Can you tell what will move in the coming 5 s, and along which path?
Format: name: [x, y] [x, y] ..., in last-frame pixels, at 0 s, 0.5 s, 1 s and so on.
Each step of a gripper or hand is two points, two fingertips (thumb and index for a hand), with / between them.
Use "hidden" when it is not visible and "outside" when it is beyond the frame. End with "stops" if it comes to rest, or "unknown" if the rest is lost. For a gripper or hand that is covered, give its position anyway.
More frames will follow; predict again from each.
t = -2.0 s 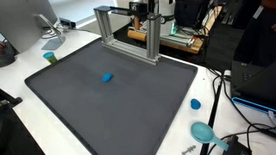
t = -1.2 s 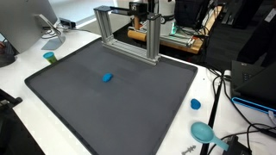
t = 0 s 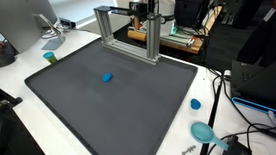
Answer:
gripper: outside outside/[145, 1] outside/[145, 1] [130, 3]/[146, 4] [131, 6]/[147, 8] [133, 9]/[147, 10] [133, 8]/[148, 10] [133, 8]/[147, 10] [133, 8]/[147, 10] [133, 8]/[145, 11] [133, 9]/[141, 12]

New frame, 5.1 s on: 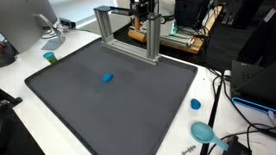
wooden roller with black grip block: [138, 22] [138, 22] [137, 22] [138, 22] [138, 22] [138, 22] [138, 22] [138, 22] [138, 22] [136, 20] [130, 19]
gripper: [133, 9]/[140, 12] [133, 8]/[143, 12] [132, 8]/[139, 12] [132, 8]/[139, 12] [132, 11]/[140, 13] [130, 10]/[141, 12] [131, 10]/[141, 12] [130, 9]/[142, 11] [133, 9]/[140, 11] [133, 8]/[140, 10] outside

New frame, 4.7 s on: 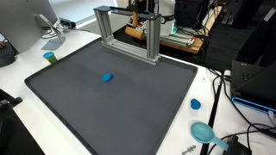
wooden roller with black grip block: [135, 19] [125, 19] [115, 20] [106, 23] [105, 37] [105, 49] [106, 55] [105, 57] [106, 61] [105, 64] [106, 64]
gripper: [132, 5]/[138, 7] outside outside [101, 5]/[109, 7] [99, 22]/[107, 24] [98, 37]/[106, 40] [99, 43]/[106, 46] [99, 44]/[106, 47] [100, 50]/[106, 53] [99, 53]/[105, 56] [101, 53]/[107, 57]

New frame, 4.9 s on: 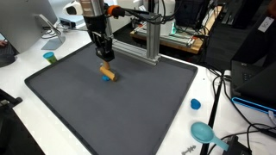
wooden roller with black grip block: [107, 64] [106, 65] [105, 66] [103, 67] [104, 67] [105, 66] [104, 65] [98, 67] [91, 65] [99, 62] [105, 65]
human hand on the right: outside outside outside outside [1, 53]/[5, 55] [5, 54]/[10, 56] [8, 54]/[15, 57] [9, 54]/[15, 57] [5, 53]/[14, 56] [9, 54]/[15, 57] [9, 54]/[15, 57]
gripper: [101, 53]/[107, 56] [101, 54]/[107, 57] [99, 55]/[105, 59] [97, 56]/[103, 60] [98, 56]/[104, 60] [101, 54]/[106, 58] [99, 54]/[104, 58] [95, 53]/[99, 58] [86, 51]/[89, 56] [94, 49]/[98, 52] [100, 53]/[105, 57]

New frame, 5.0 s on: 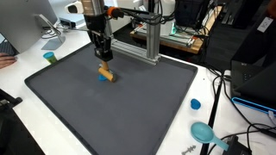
wooden roller with black grip block: [105, 65] [102, 66] [99, 69] [99, 61] [106, 39] [111, 32] [107, 32] [102, 36] [100, 46] [102, 54] [104, 58]
gripper: [100, 53]/[105, 57] [97, 55]/[102, 58] [94, 56]/[98, 59] [92, 53]/[98, 56] [99, 22]/[109, 23] [104, 23]/[115, 24] [98, 21]/[109, 21] [89, 24]/[100, 21] [91, 36]/[101, 32] [96, 49]/[104, 46] [98, 52]/[107, 49]

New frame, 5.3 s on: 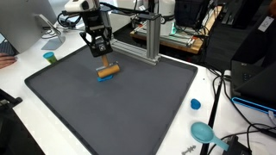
wooden roller with black grip block: [105, 59] [104, 62] [103, 63] [104, 64] [105, 68] [103, 58] [103, 58] [103, 61] [101, 64] stops
gripper: [98, 52]/[106, 50] [97, 55]/[105, 52] [95, 57]/[103, 53] [96, 58]/[104, 54] [98, 62]/[106, 58] [93, 50]/[102, 48] [97, 51]/[106, 48] [96, 55]/[105, 52] [93, 57]/[102, 54] stops

